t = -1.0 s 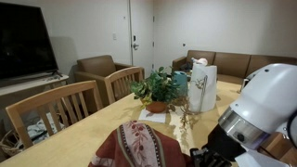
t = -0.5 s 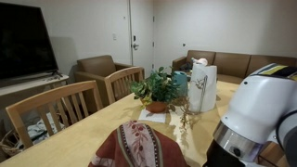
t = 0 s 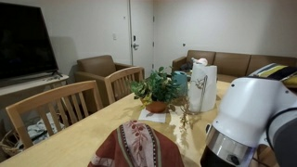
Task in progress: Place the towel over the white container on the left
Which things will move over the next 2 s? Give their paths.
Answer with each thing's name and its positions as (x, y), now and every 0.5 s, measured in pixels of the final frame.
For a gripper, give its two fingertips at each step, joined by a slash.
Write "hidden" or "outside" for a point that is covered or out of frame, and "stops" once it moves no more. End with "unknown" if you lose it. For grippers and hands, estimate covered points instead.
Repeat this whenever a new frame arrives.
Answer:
gripper: outside outside outside (218, 162)/(197, 160) (214, 157)/(193, 153)

